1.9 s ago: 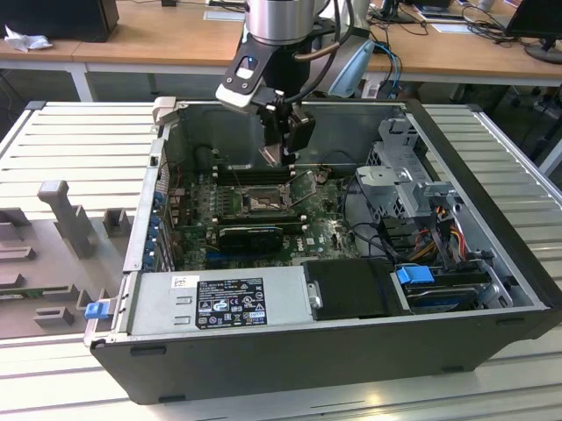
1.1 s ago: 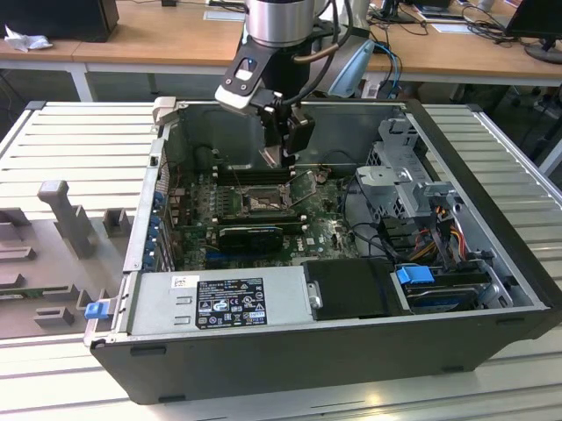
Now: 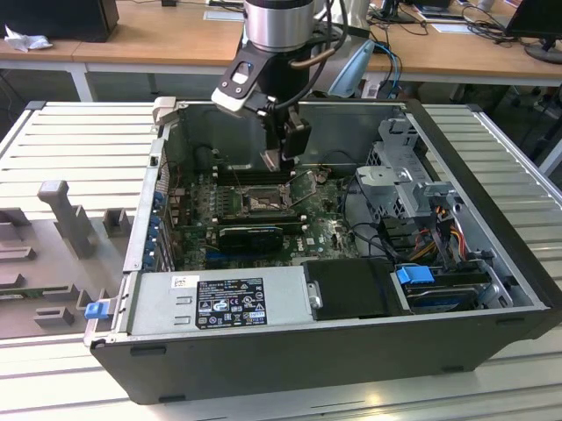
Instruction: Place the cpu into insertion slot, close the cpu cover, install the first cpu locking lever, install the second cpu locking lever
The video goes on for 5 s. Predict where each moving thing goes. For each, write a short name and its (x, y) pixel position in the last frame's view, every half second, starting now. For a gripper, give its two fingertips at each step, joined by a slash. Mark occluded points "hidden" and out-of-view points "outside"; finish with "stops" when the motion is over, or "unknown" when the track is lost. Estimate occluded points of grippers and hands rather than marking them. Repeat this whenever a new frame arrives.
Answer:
square silver CPU chip: (280, 160) (280, 161) (280, 162) (280, 163) (280, 165) (280, 167) (279, 169) (278, 172) (278, 174) stops
gripper: (285, 170)/(274, 152) (284, 170)/(274, 153) (284, 172)/(275, 154) (284, 172)/(275, 155) (283, 174)/(276, 156) (281, 176)/(276, 158) (280, 177)/(275, 159) (280, 180)/(275, 161) (279, 184)/(274, 165) stops

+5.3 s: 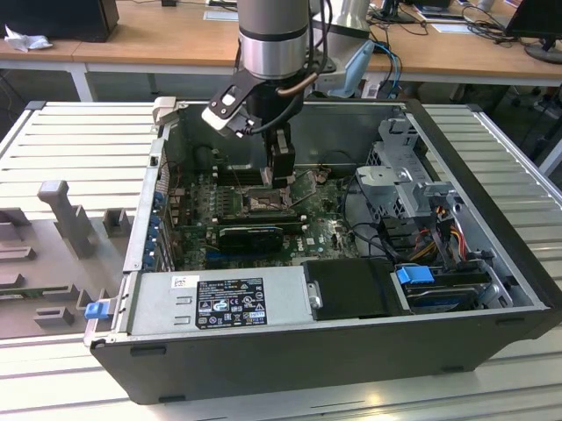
square silver CPU chip: (278, 178) (278, 180) (278, 182) (278, 183) (277, 184) (277, 185) (276, 186) (276, 188) (275, 189) stops
gripper: (279, 188)/(274, 170) (278, 190)/(274, 172) (278, 192)/(274, 174) (278, 193)/(274, 175) (278, 195)/(274, 176) (278, 196)/(274, 177) (277, 197)/(274, 179) (277, 199)/(274, 181) (277, 201)/(274, 182) (275, 201)/(273, 182) (272, 201)/(270, 183)

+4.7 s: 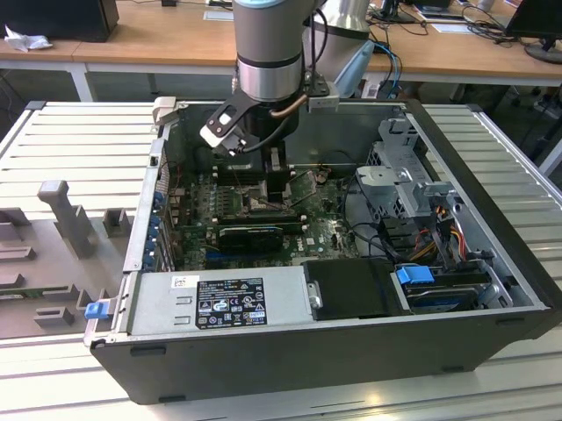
square silver CPU chip: (275, 191) (272, 192) (269, 194) (266, 196) stops
gripper: (274, 200)/(272, 182) (270, 202)/(269, 184) (267, 204)/(266, 186) (266, 206)/(264, 189) stops

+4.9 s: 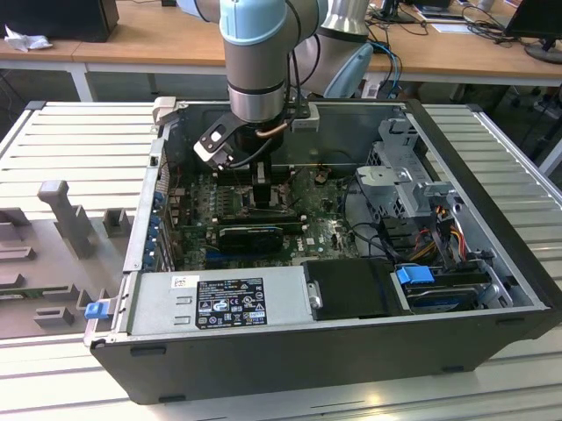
gripper: (263, 209)/(262, 192) (263, 209)/(262, 192) (263, 210)/(262, 190) (263, 207)/(263, 189) (263, 202)/(263, 194) (263, 197)/(263, 197) (263, 196)/(263, 196) (263, 193)/(263, 193) (265, 193)/(265, 193) (268, 193)/(268, 193) (271, 193)/(271, 193)

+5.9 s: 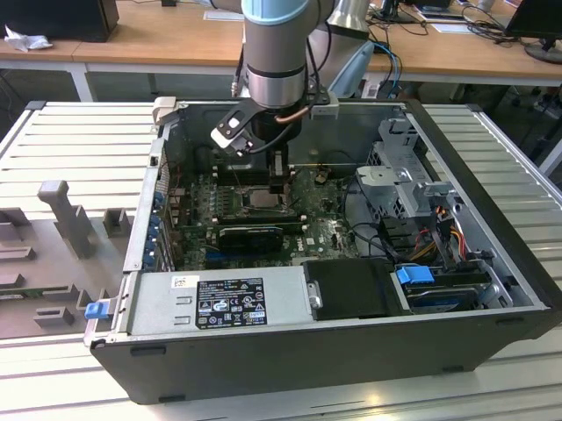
gripper: (277, 193)/(277, 193) (279, 193)/(279, 193) (280, 193)/(280, 192) (280, 190)/(280, 189) (282, 189)/(282, 189) (283, 186)/(283, 186) (284, 180)/(284, 179) (284, 175)/(284, 175) stops

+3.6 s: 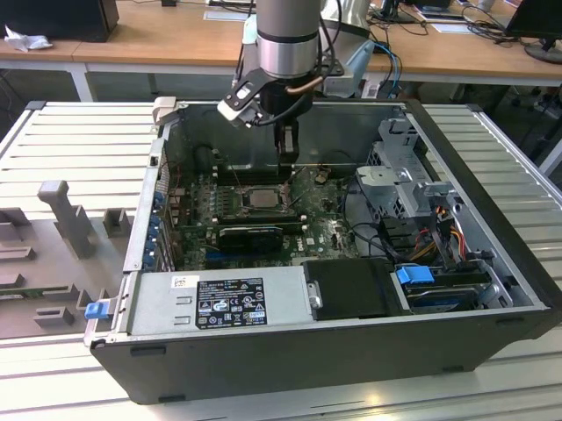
gripper: (285, 175)/(285, 174) (285, 173)/(285, 173) (285, 172)/(285, 171) (286, 171)/(286, 171) (293, 171)/(293, 171) (299, 171)/(299, 171) (299, 168)/(299, 167) (301, 167)/(301, 167) (306, 168)/(305, 167) (311, 168)/(310, 168) (314, 169)/(314, 169)

